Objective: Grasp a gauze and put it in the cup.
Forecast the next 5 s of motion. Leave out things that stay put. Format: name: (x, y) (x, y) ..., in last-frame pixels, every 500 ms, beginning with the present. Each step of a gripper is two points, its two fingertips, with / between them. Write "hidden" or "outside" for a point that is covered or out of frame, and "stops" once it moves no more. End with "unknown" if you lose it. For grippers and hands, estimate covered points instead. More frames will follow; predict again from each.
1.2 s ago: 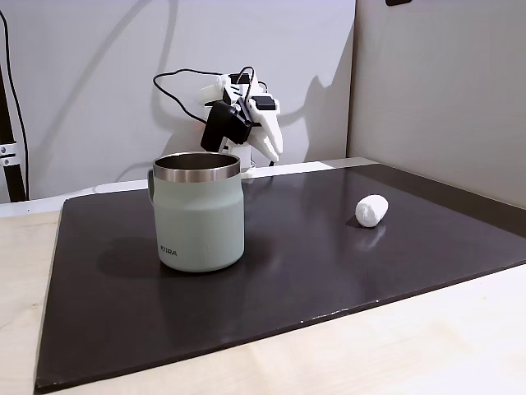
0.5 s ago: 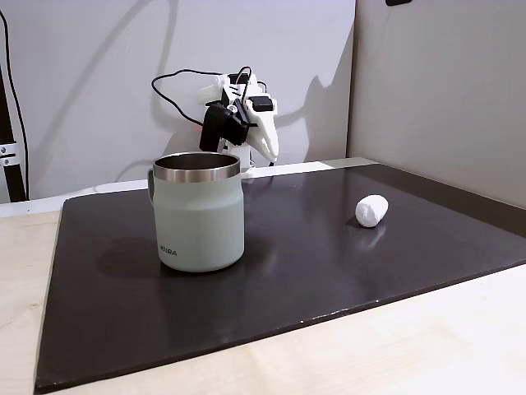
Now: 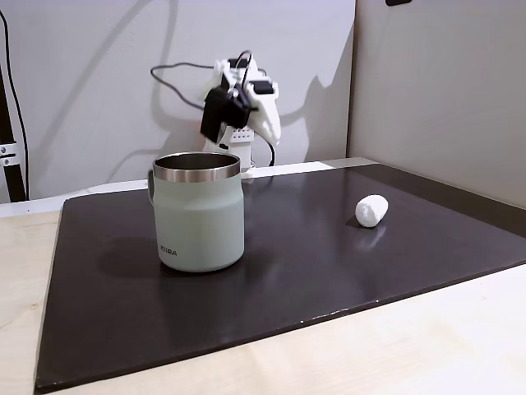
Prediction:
white gauze roll: (372, 211) (372, 211) (372, 211) (372, 211) (372, 211) (360, 209) (356, 183) (297, 98) (214, 81) hidden hidden
white robot gripper: (275, 146)/(278, 140) (303, 136)/(323, 129) (332, 136)/(367, 130) (344, 180)/(382, 180) (347, 204)/(384, 209) (347, 211)/(371, 213) (345, 187)/(368, 189) (298, 107)/(311, 108) (217, 91)/(222, 90) (199, 107)/(205, 100) (198, 126)/(208, 113)

